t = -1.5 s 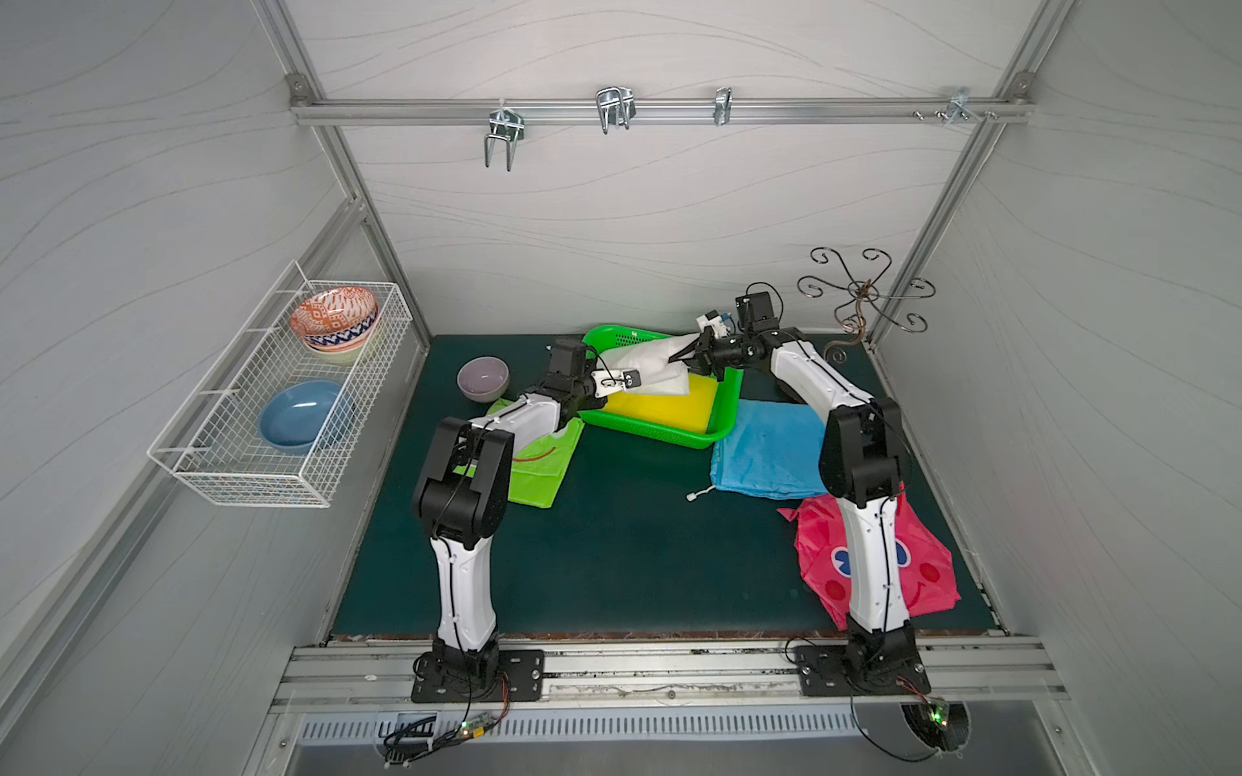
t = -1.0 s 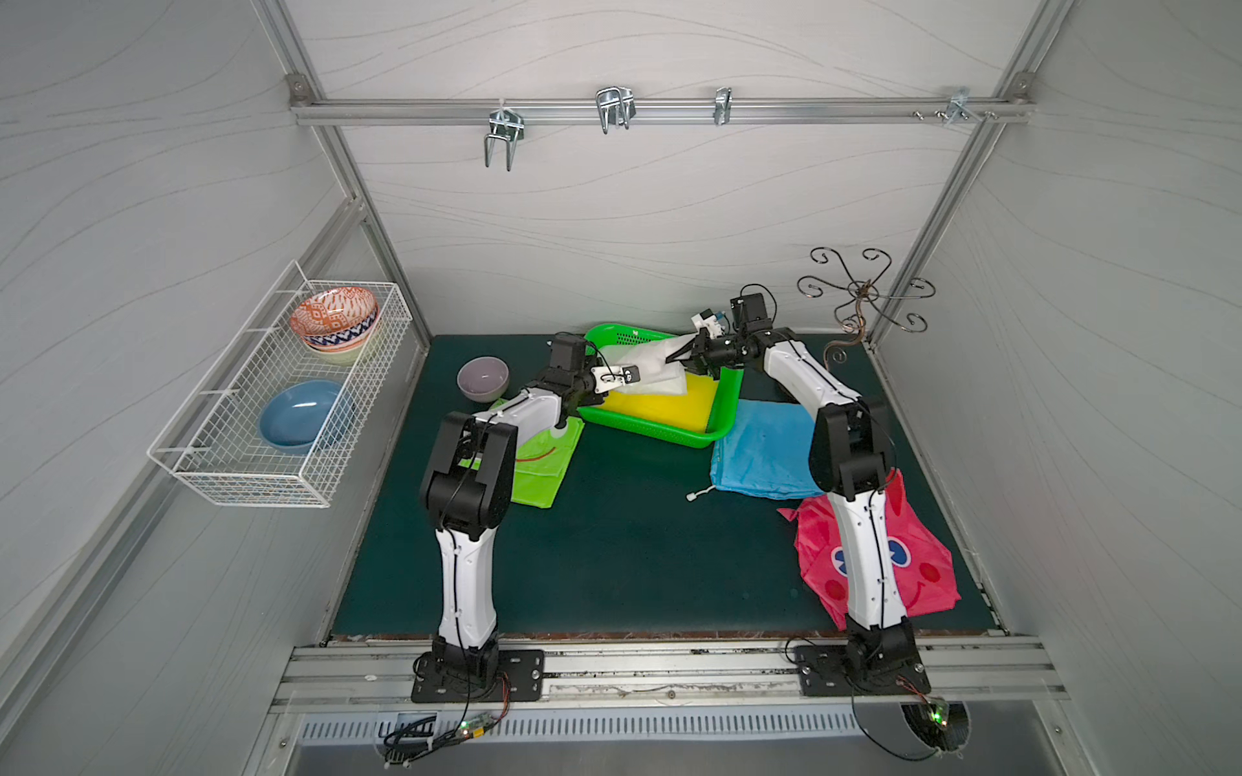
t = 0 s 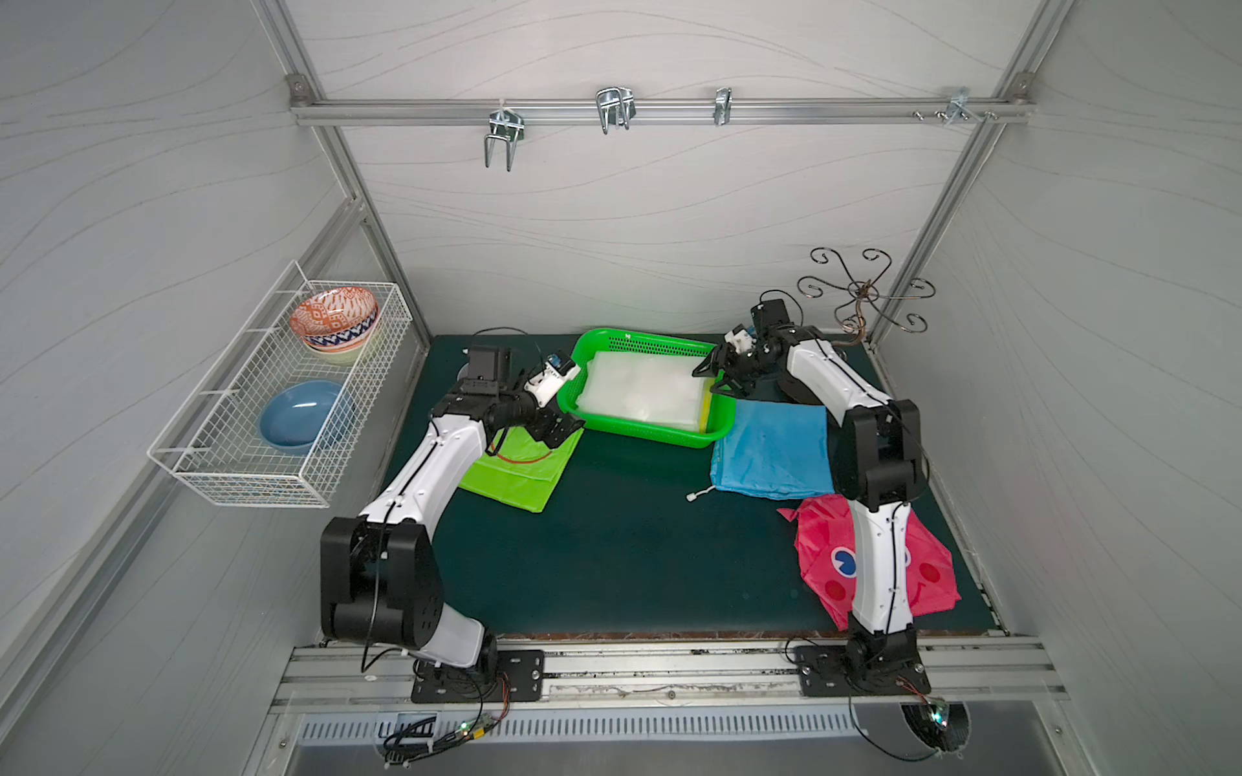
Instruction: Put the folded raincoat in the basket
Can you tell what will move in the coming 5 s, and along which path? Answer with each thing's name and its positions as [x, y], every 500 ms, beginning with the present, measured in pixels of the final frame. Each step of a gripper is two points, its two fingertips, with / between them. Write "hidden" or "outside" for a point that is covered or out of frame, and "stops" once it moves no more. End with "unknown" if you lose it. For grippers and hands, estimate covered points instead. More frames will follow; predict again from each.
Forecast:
robot's left gripper: [553, 389]/[582, 421] [511, 469]/[546, 486] [507, 477]/[543, 497] [504, 479]/[541, 498] [498, 481]/[537, 499] [493, 487]/[533, 505] stops
robot's right gripper: [692, 373]/[709, 388] [624, 352]/[647, 358] [639, 397]/[656, 407] [642, 381]/[659, 393] [677, 408]/[706, 408] [720, 495]/[756, 490] [797, 523]/[849, 543] [782, 565]/[829, 583] [740, 571]/[774, 579] [787, 541]/[818, 545] [804, 557]/[823, 560]

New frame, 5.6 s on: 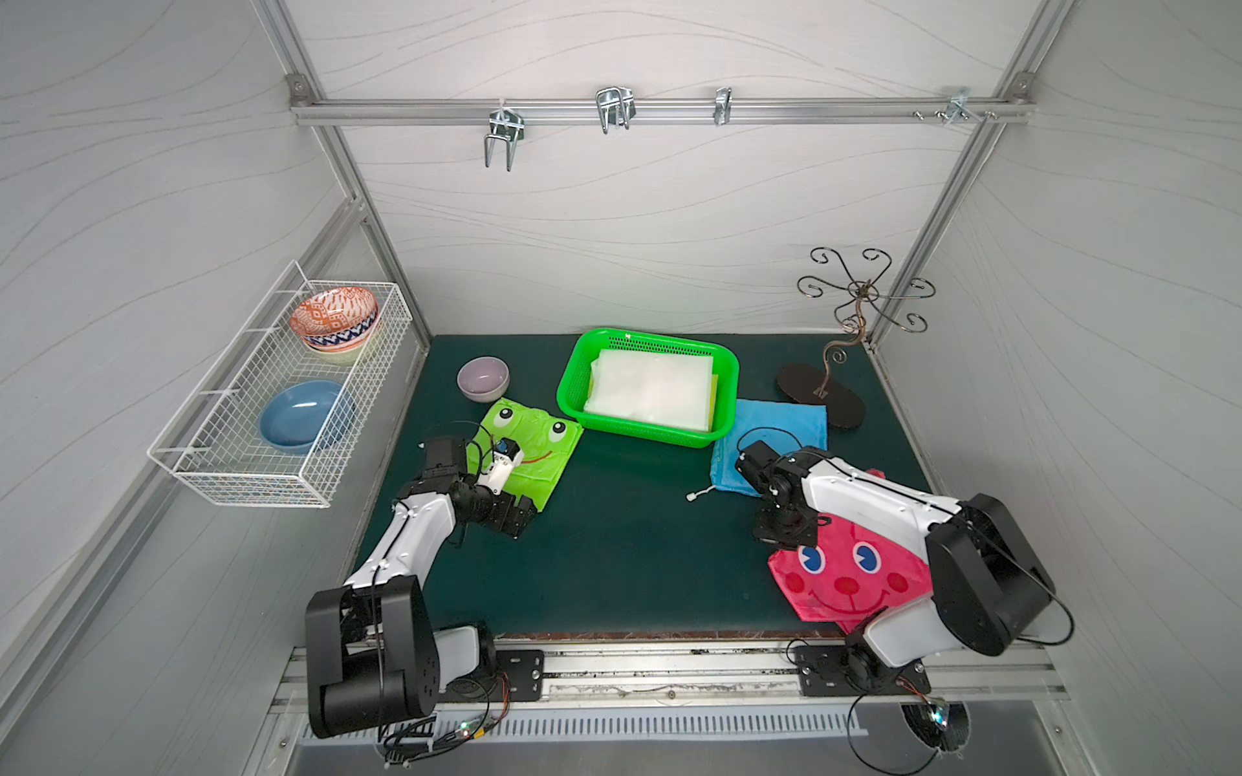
pink rabbit-face raincoat: [852, 555] [829, 561] [852, 555] [851, 554] [849, 551] [846, 549] [844, 545] [844, 532] [839, 524] [842, 522] [862, 511]
robot's left gripper: [495, 496]/[534, 513] [496, 495]/[534, 511] [554, 468]/[583, 494] [699, 467]/[718, 499] [764, 527]/[788, 556] [761, 527]/[792, 549] [761, 527]/[792, 549] [761, 528]/[792, 550] [757, 530]/[786, 555] [758, 504]/[780, 537] [734, 480]/[754, 513]
robot's right gripper: [779, 547]/[780, 547] [758, 546]/[759, 546] [805, 521]/[850, 535] [842, 470]/[892, 506] [876, 493]/[897, 543] [913, 535]/[924, 590] [913, 548]/[913, 597] [908, 538]/[909, 562] [896, 536]/[896, 537] [911, 517]/[911, 518] [922, 471]/[923, 472]

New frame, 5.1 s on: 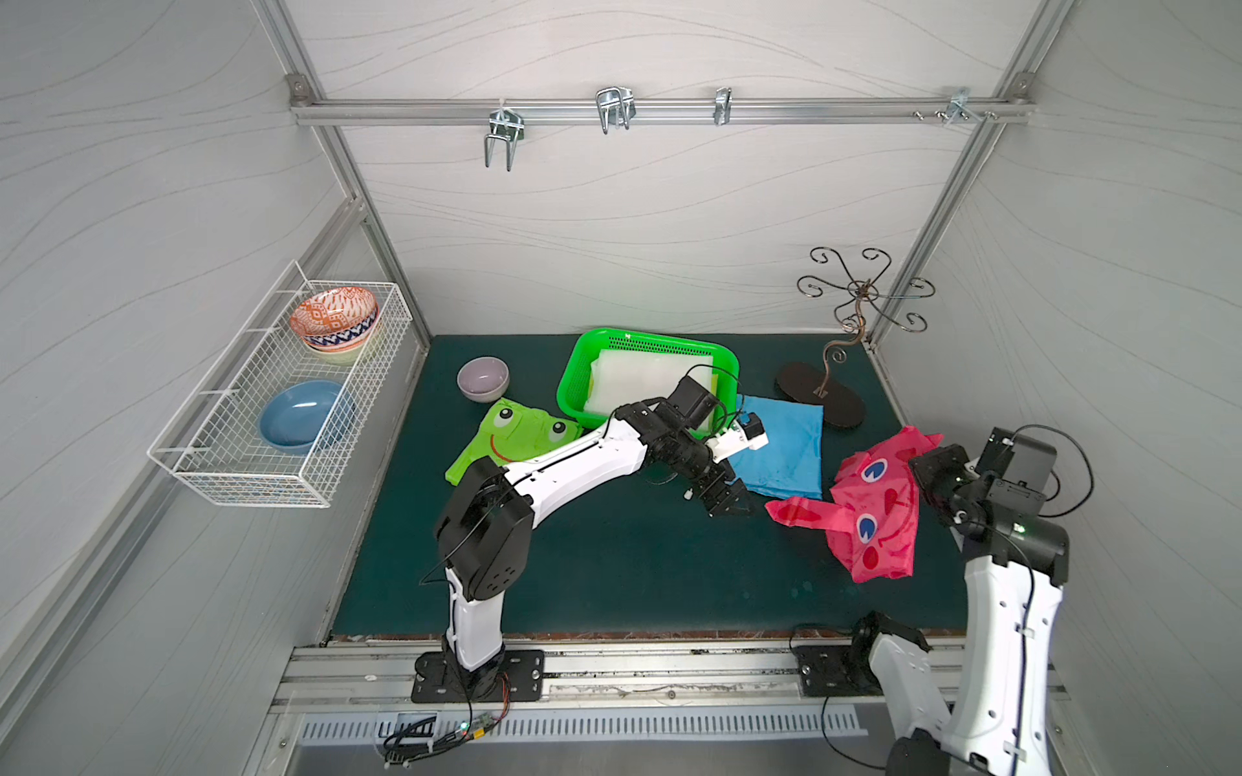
pink rabbit-face raincoat: [867, 508] [871, 516] [860, 531] [862, 541] [860, 547] [860, 547] [860, 547] [858, 549] [826, 555] [712, 536] [668, 548]
robot's left gripper: [734, 478]/[753, 511] [702, 444]/[721, 475] [685, 423]/[701, 458] [697, 431]/[713, 461] [734, 483]/[752, 512] [762, 518]/[794, 528] [798, 514]/[832, 517] [817, 523]/[817, 523] [787, 523]/[788, 522] [671, 502]/[672, 502] [631, 512]/[632, 512]
robot's right gripper: [919, 463]/[920, 464] [874, 432]/[874, 433] [867, 448]/[868, 449] [901, 476]/[931, 516] [925, 461]/[964, 508] [866, 420]/[907, 458] [880, 390]/[912, 434] [872, 384]/[893, 430] [864, 387]/[888, 431] [766, 467]/[797, 491] [730, 516]/[757, 534]

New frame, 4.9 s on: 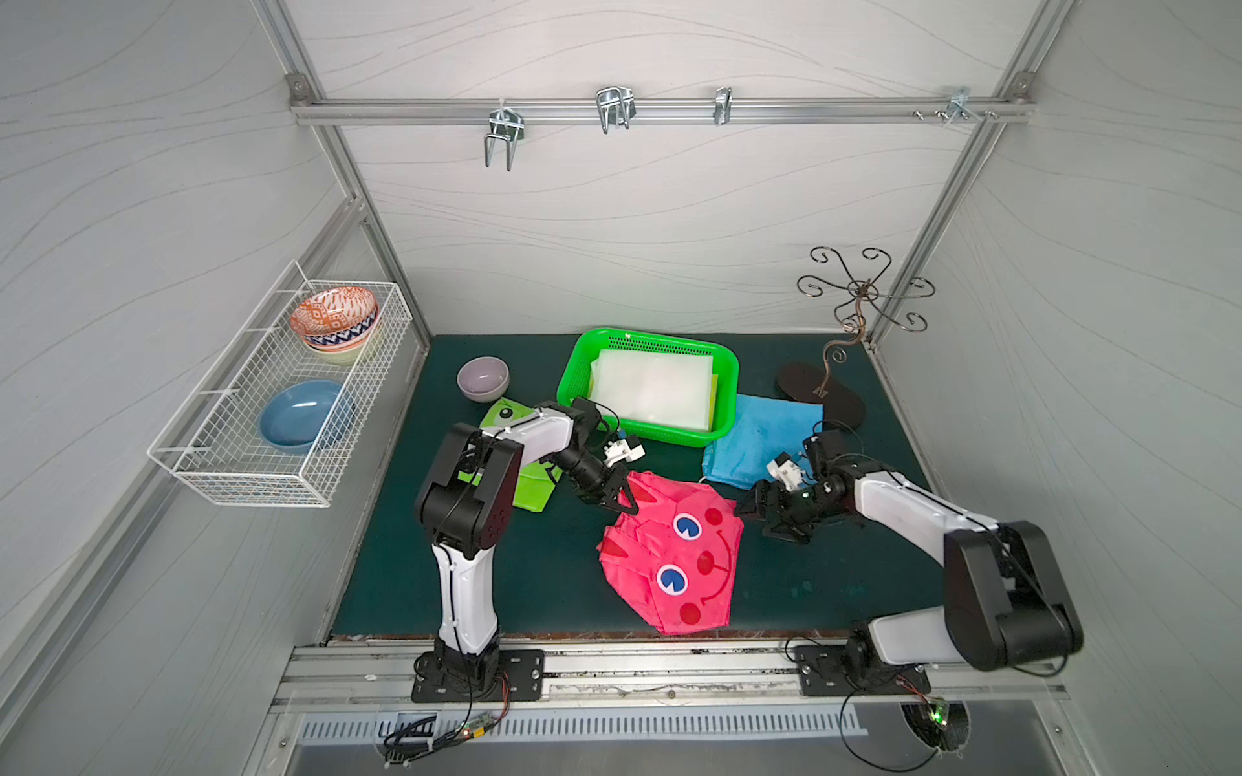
pink rabbit-face raincoat: [671, 549] [649, 542] [640, 550] [637, 544] [639, 543] [639, 539] [639, 510] [639, 445] [639, 383] [636, 352] [635, 336]
robot's left gripper: [635, 512]/[635, 512] [613, 510]/[614, 510] [608, 519]/[609, 520] [607, 511]/[607, 512] [612, 512]/[612, 513] [612, 510]/[612, 511] [601, 490]/[603, 497] [567, 467]/[578, 477] [553, 451]/[567, 466] [551, 454]/[567, 468] [550, 468]/[566, 483]
robot's right gripper: [734, 514]/[762, 532] [711, 518]/[732, 532] [683, 517]/[698, 528] [682, 517]/[695, 527] [683, 521]/[691, 528] [683, 530]/[684, 531] [686, 511]/[686, 511] [665, 442]/[665, 443] [654, 357]/[655, 358] [645, 305]/[645, 306] [658, 300]/[658, 301]

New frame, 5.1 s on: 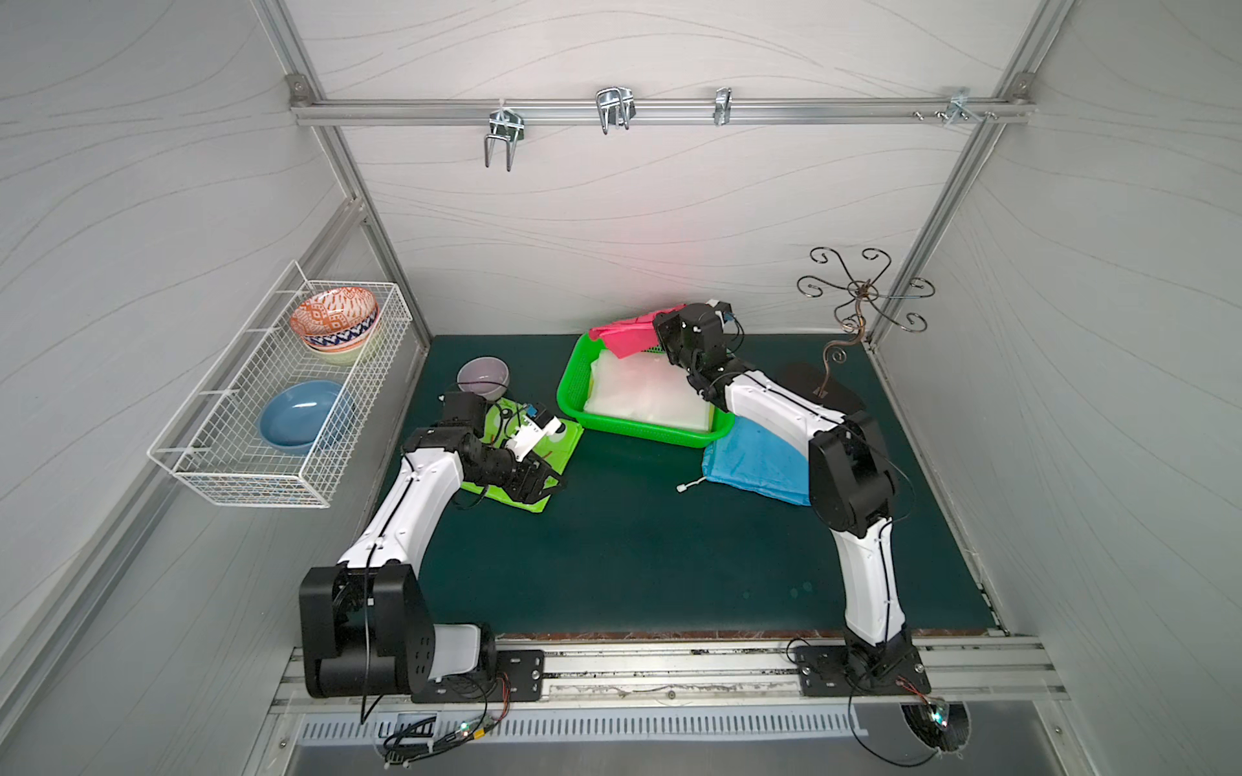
pink rabbit-face raincoat: [635, 334] [640, 364] [646, 372] stops
blue folded raincoat: [765, 448] [765, 448] [765, 448] [765, 448] [765, 448] [765, 448] [765, 452] [759, 470] [716, 520] [697, 555] [694, 552]
robot's left gripper: [550, 468]/[566, 484] [550, 466]/[566, 481] [550, 458]/[567, 471] [577, 405]/[594, 418] [610, 407]/[626, 421] [620, 463]/[635, 477] [624, 463]/[640, 479] [620, 474]/[637, 491] [628, 510]/[648, 516] [627, 531]/[650, 535] [646, 534]/[647, 534]
robot's right gripper: [657, 314]/[657, 315] [656, 375]/[656, 376] [651, 384]/[659, 410] [660, 410]/[680, 434] [773, 420]/[800, 439] [812, 469]/[830, 499] [801, 481]/[807, 489] [798, 500]/[799, 501] [760, 553]/[761, 554] [747, 574]/[748, 575] [742, 569]/[744, 569]

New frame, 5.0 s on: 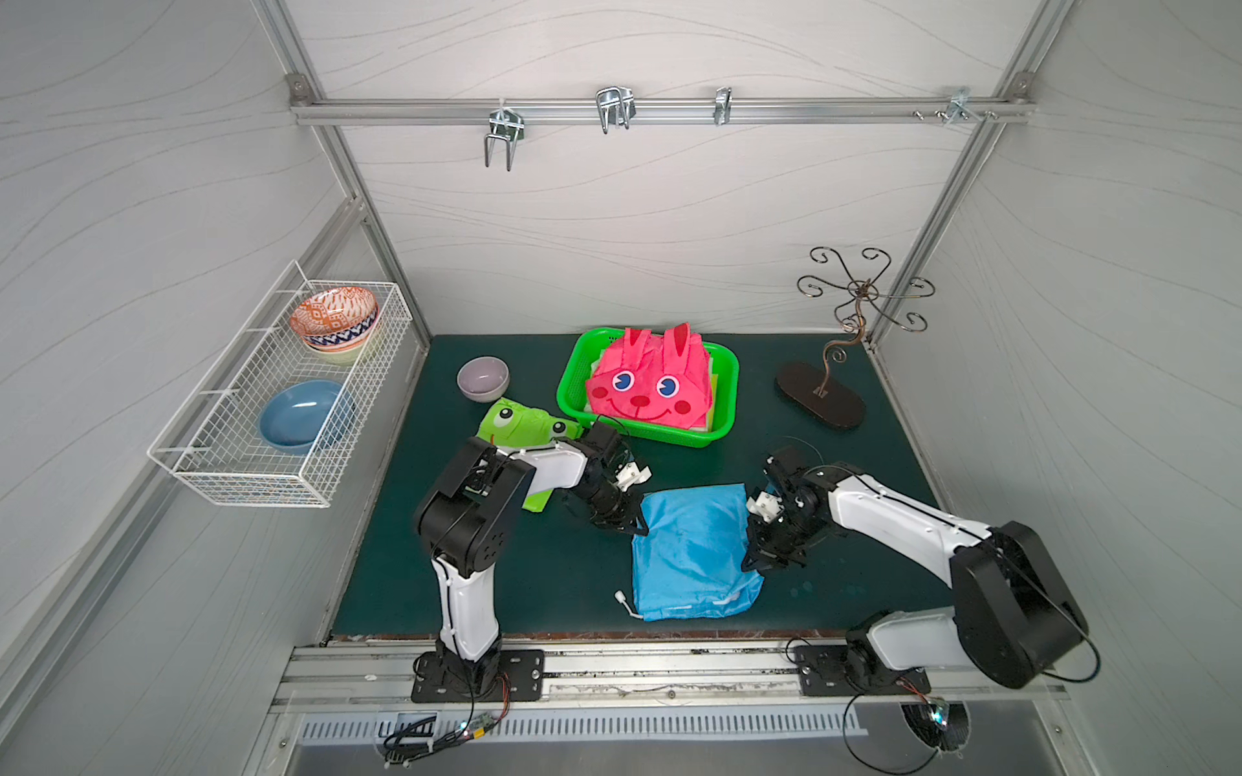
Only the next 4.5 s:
blue folded raincoat: [695, 553] [686, 537] [674, 538] [669, 541] [668, 537] [671, 514] [666, 447] [635, 364] [622, 343] [635, 378]
robot's left gripper: [645, 534]/[647, 534] [630, 513]/[631, 513] [621, 521]/[621, 522] [619, 524]/[620, 524] [617, 522]/[618, 522] [586, 481]/[602, 485] [555, 455]/[588, 464] [539, 451]/[574, 462] [538, 459]/[573, 471] [542, 462]/[576, 473]
robot's right gripper: [743, 569]/[744, 569] [737, 548]/[765, 562] [719, 543]/[735, 564] [704, 551]/[714, 563] [702, 548]/[703, 549] [693, 511]/[693, 511] [681, 429]/[681, 429] [649, 336]/[650, 336] [630, 313]/[631, 314] [659, 402]/[660, 403]

